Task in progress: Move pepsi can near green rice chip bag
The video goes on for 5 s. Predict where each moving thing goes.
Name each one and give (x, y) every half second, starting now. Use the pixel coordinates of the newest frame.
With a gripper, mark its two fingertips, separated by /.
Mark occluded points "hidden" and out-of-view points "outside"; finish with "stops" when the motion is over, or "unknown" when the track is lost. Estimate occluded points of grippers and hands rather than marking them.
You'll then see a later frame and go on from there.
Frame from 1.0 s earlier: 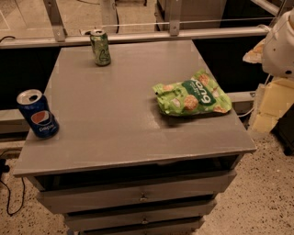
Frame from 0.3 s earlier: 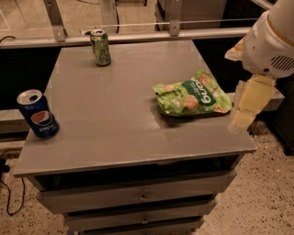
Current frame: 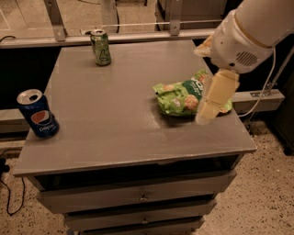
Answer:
blue pepsi can: (38, 114) (38, 114) (38, 114) (38, 114) (38, 114) (38, 114) (38, 114) (38, 114) (37, 112) (40, 107) (48, 99)
robot gripper: (201, 122)/(194, 51) (153, 122)/(148, 54) (105, 127)/(103, 60) (94, 127)/(92, 60) (79, 130)/(80, 65) (64, 134)/(69, 73) (51, 138)/(58, 80) (36, 138)/(46, 83) (23, 131)/(35, 90) (26, 122)/(39, 87) (33, 109)/(47, 78)

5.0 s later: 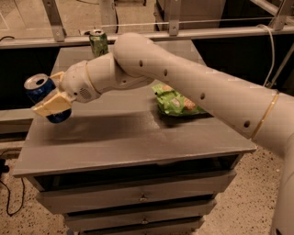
blue pepsi can: (48, 99) (78, 90) (109, 88) (125, 87) (137, 86) (146, 86) (150, 88) (153, 90) stops
green rice chip bag: (192, 96) (192, 96) (192, 96) (192, 96) (193, 96) (195, 96) (198, 97) (201, 98) (204, 99) stops
robot gripper: (33, 109)/(47, 78) (65, 100)/(77, 69) (97, 98)/(108, 68) (114, 96)/(125, 68) (127, 94)/(139, 67) (136, 95)/(149, 68) (140, 96)/(153, 70) (142, 105)/(151, 68) (149, 114)/(159, 66) (176, 104)/(184, 49) (215, 83)/(217, 16)

